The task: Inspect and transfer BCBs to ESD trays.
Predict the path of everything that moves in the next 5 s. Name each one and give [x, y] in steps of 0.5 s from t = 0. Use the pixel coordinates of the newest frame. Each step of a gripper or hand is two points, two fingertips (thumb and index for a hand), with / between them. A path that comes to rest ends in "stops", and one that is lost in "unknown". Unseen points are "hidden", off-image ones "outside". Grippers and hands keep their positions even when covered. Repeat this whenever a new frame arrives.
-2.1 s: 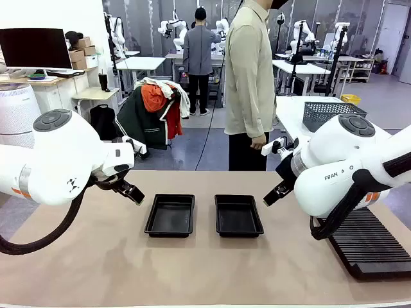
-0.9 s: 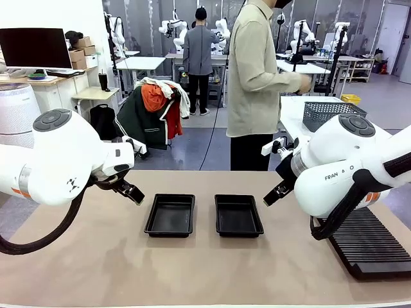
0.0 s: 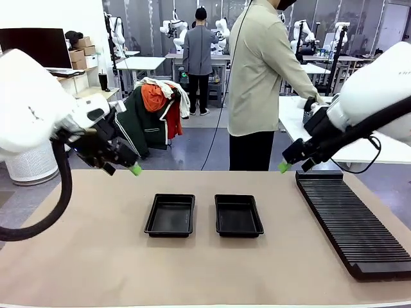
green circuit board: hidden hidden hidden hidden [326, 73] [321, 74] [321, 79] [317, 78] [318, 77] [317, 79] [319, 82]
hand on the left: [327, 116]/[333, 119] [330, 116]/[336, 118] [337, 113]/[343, 114] [339, 95]/[346, 94] [330, 69]/[335, 71] [316, 73]/[318, 77] [308, 81]/[308, 87] [313, 78]/[314, 82] [318, 76]/[319, 81] [318, 78]/[320, 83] [317, 81]/[320, 88]
hand on the right: outside outside outside outside outside [317, 73]/[328, 69] [314, 80]/[327, 74] [312, 76]/[320, 76] [310, 73]/[315, 73] [308, 75]/[314, 75] [309, 76]/[315, 77]
robot's left gripper: [139, 174]/[116, 174] [125, 150]/[103, 159] [116, 135]/[92, 146] [110, 130]/[84, 142] [106, 130]/[80, 143] [106, 131]/[78, 142] [108, 132]/[79, 143] [107, 133]/[79, 144] [107, 133]/[79, 144] [105, 121]/[75, 134] [100, 109]/[68, 122]
robot's right gripper: [303, 170]/[281, 170] [321, 161]/[303, 150] [347, 155]/[328, 140] [363, 144]/[343, 125] [367, 128]/[346, 110] [382, 114]/[360, 95] [395, 111]/[370, 94] [407, 108]/[380, 91] stops

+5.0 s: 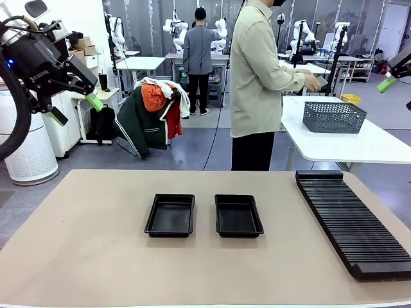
green circuit board: [319, 82] [321, 75] [319, 73] [318, 73] [314, 77] [307, 100] [305, 126] [320, 156] [335, 186] [341, 198] [341, 198]
hand on the left: [317, 81]/[320, 88] [319, 72]/[325, 81] [322, 74]/[321, 79] [321, 74]/[321, 80] [314, 74]/[318, 83] [282, 97]/[283, 106] [243, 125]/[242, 135] [225, 137]/[225, 144] [206, 149]/[208, 154] [194, 162]/[196, 166] [200, 169]/[198, 173]
hand on the right: [309, 76]/[315, 77] [306, 74]/[311, 75] [300, 77]/[304, 78] [300, 75]/[304, 76] [303, 72]/[309, 72] [305, 91]/[311, 92] [308, 119]/[317, 118] [322, 145]/[332, 147] [336, 172]/[348, 177] [338, 147]/[346, 150] [279, 145]/[283, 150]
robot's left gripper: [100, 109]/[68, 122] [93, 103]/[58, 115] [92, 100]/[56, 110] [97, 99]/[62, 109] stops

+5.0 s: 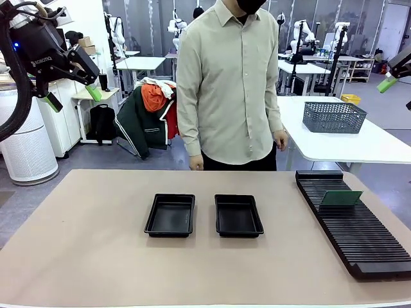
green circuit board: hidden hidden hidden hidden hidden hidden hidden [344, 108] [339, 102] [330, 90] [323, 81]
hand on the left: [200, 169]/[198, 173] [226, 169]/[223, 174] [255, 152]/[252, 156] [283, 121]/[281, 127] [308, 99]/[308, 105] [325, 111]/[330, 113] [332, 116]/[339, 118] [340, 110]/[347, 109] [341, 98]/[347, 96] [333, 86]/[339, 87] [325, 79]/[329, 82]
hand on the right: [279, 145]/[283, 150] [272, 137]/[273, 141] outside outside outside outside outside outside outside outside [319, 75]/[329, 69]
robot's right gripper: [408, 108]/[380, 91] [408, 108]/[380, 91] [406, 108]/[379, 97] [390, 123]/[373, 131] [373, 143]/[368, 160] [363, 158]/[369, 179] [354, 170]/[366, 191] [344, 176]/[355, 196] [341, 179]/[351, 198] stops

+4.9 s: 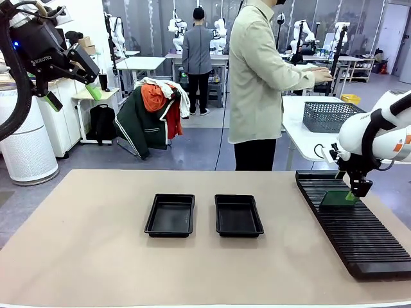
green circuit board: [341, 198] [341, 198] [341, 198] [341, 198] [341, 198] [340, 198] [345, 189] [353, 175] [367, 156] [384, 137] [390, 129]
green circuit board: [322, 81] [326, 80] [322, 79] [319, 78] [319, 78] [318, 78] [317, 79] [316, 80] [316, 81] [318, 79] [318, 74]
hand on the left: [328, 77]/[333, 80] [317, 85]/[316, 92] [315, 81]/[314, 87] [317, 78]/[319, 83] [319, 77]/[320, 82] [318, 78]/[320, 83] [318, 79]/[319, 84] [317, 80]/[319, 85] [317, 81]/[320, 86] [319, 78]/[324, 85] [322, 75]/[322, 82]
hand on the right: [319, 73]/[328, 69] [317, 81]/[332, 70] [316, 76]/[325, 75] [310, 74]/[316, 73] [309, 74]/[314, 74] [309, 75]/[315, 75] outside outside outside [304, 76]/[310, 76] [301, 78]/[307, 78]
robot's right gripper: [339, 180]/[348, 199] [339, 181]/[349, 200] [340, 187]/[348, 202] [341, 190]/[347, 201] [341, 193]/[344, 199] [342, 197]/[343, 198] [343, 197]/[344, 198] [348, 184]/[349, 185] [369, 156]/[370, 157] [390, 136]/[390, 136] [398, 128]/[398, 129]

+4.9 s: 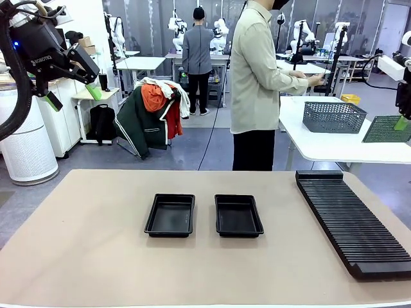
green circuit board: [390, 129] [389, 129] [389, 129] [379, 134] [351, 141] [307, 148] [261, 158] [217, 176] [186, 190] [170, 203] [168, 210]
green circuit board: [318, 74] [317, 74] [317, 73] [313, 75] [315, 92] hidden hidden hidden hidden hidden hidden
hand on the left: [323, 75]/[323, 81] [319, 75]/[320, 82] [315, 75]/[317, 83] [309, 75]/[313, 84] [301, 85]/[304, 94] [278, 118]/[277, 125] [250, 152]/[247, 157] [247, 148]/[244, 151] [246, 150]/[243, 153] [283, 129]/[281, 133] outside
hand on the right: [301, 78]/[307, 78] [302, 78]/[309, 77] [303, 78]/[310, 77] [302, 78]/[309, 74] [308, 91]/[315, 89] outside outside outside outside outside outside
robot's right gripper: [397, 128]/[398, 129] [396, 128]/[396, 129] [396, 128]/[396, 129] [392, 130]/[393, 130] [356, 143]/[356, 143] [307, 148]/[307, 148] [260, 160]/[259, 160] [215, 178]/[214, 178] [187, 190]/[187, 190] [172, 203]/[171, 202] [169, 210]/[168, 210]

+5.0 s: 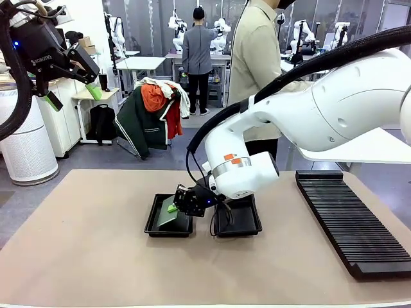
green circuit board: [168, 210] [169, 213] [169, 214] [168, 216] [170, 217] stops
robot's right gripper: [169, 210]/[168, 210] [170, 214]/[169, 214] [170, 214]/[170, 213] [170, 217]/[168, 215] [176, 217]/[167, 211] [189, 209]/[168, 201] [207, 189]/[179, 185] [209, 184]/[179, 182] stops

